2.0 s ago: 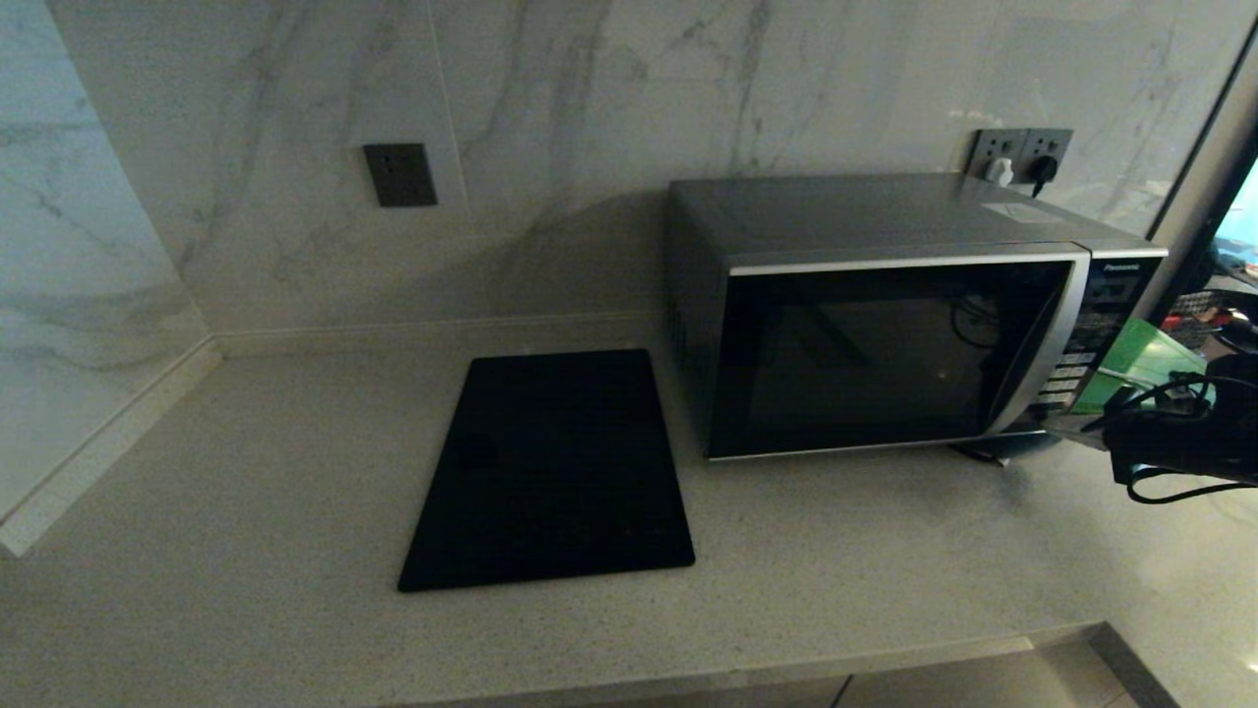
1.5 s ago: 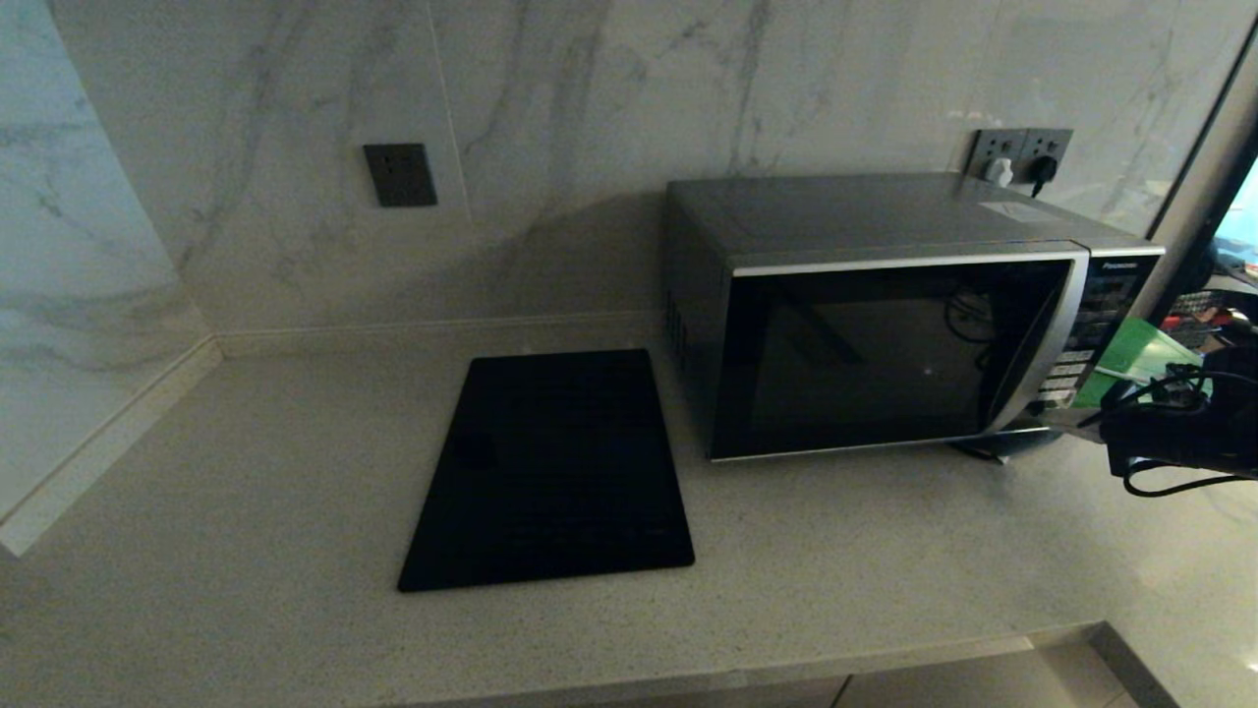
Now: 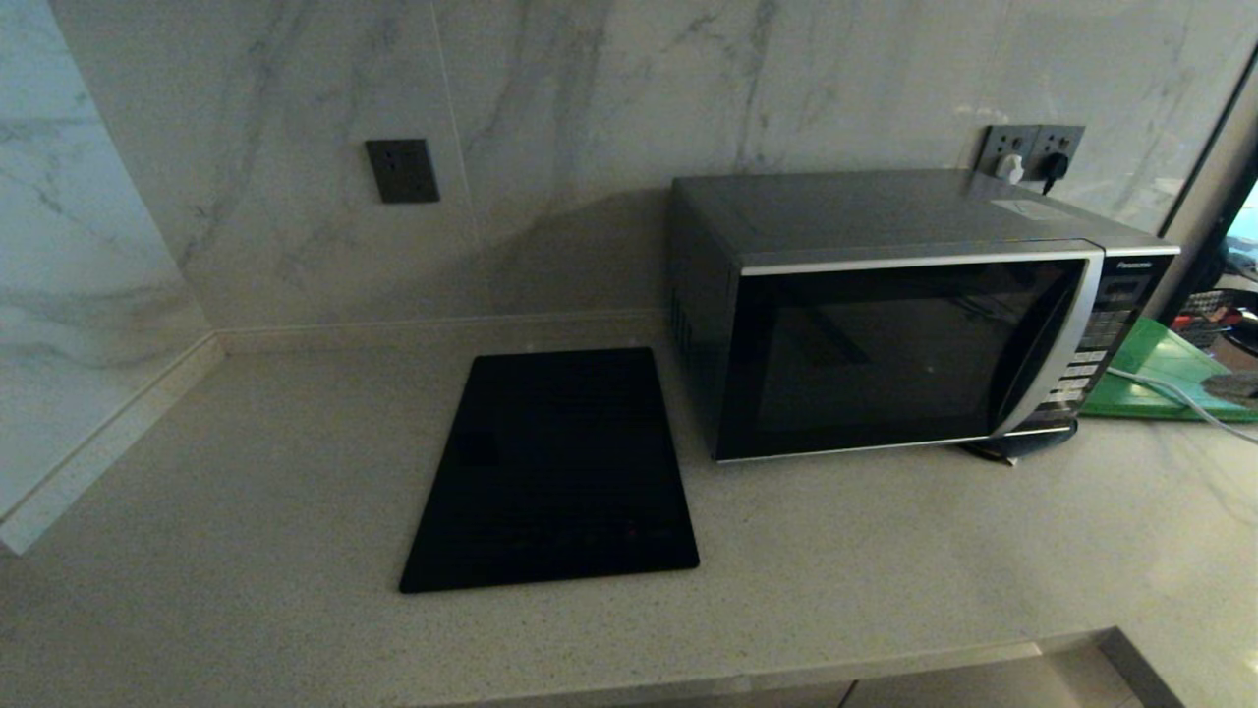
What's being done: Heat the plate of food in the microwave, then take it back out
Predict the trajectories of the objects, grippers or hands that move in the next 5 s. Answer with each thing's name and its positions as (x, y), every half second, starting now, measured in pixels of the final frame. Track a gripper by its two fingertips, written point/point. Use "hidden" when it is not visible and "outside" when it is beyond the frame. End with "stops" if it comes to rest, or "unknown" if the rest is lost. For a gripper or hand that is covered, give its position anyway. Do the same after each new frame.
robot's right gripper: (1212, 383)/(1213, 385) outside outside outside outside outside outside outside stops

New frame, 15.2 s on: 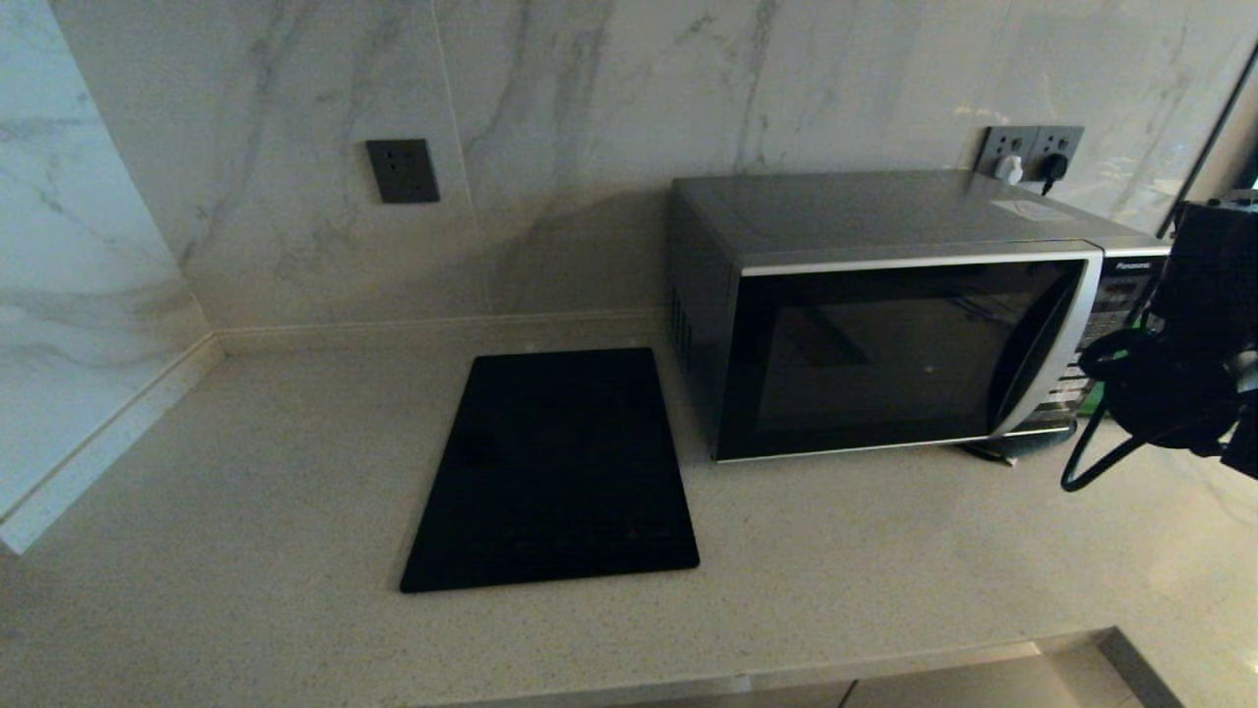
robot's right gripper: outside outside (1212, 378)/(1216, 379) (1159, 372)/(1162, 372) (1151, 382)/(1154, 383) (1161, 374)/(1164, 375) (1133, 371)/(1186, 381) (1071, 352)/(1156, 378) (1030, 357)/(1115, 389) (1029, 355)/(1114, 386) (1044, 352)/(1127, 382)

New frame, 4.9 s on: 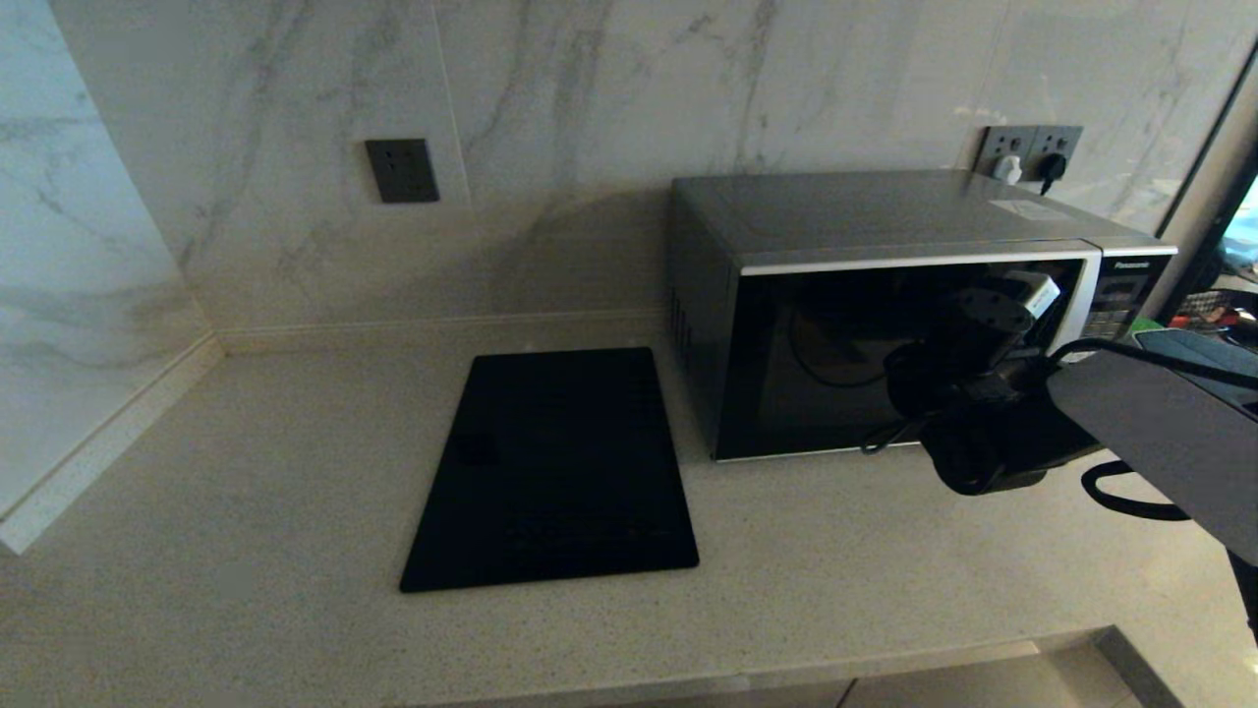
robot's right gripper: (1040, 352)/(1123, 382) (1055, 352)/(1138, 383) (1069, 358)/(1120, 376) (1067, 360)/(1114, 377) (1054, 361)/(1101, 378) (1039, 362)/(1085, 377) (1033, 363)/(1079, 377) (1030, 363)/(1076, 377) (1037, 362)/(1085, 376) (1047, 367)/(1097, 382) (1058, 368)/(1108, 384)

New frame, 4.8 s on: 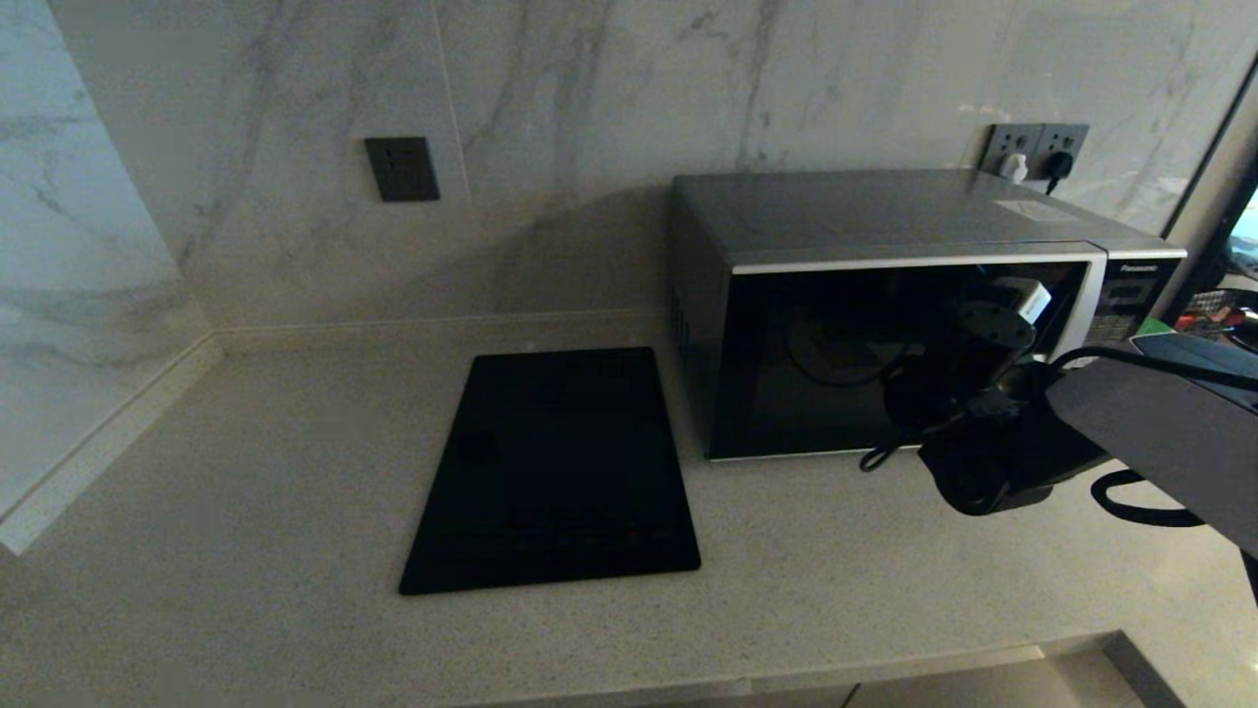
microwave door: (896, 356) (899, 356) (902, 356) (904, 358) (911, 365) (918, 368) stops
robot's right gripper: (1054, 368)/(1103, 383) (1067, 367)/(1116, 384) (1077, 366)/(1127, 383) (1084, 369)/(1133, 386) (1098, 379)/(1150, 395) (1110, 377)/(1165, 395) (1094, 382)/(1126, 392) (1091, 385)/(1097, 387) (1083, 382)/(1086, 382) (1157, 341)/(1161, 342) outside

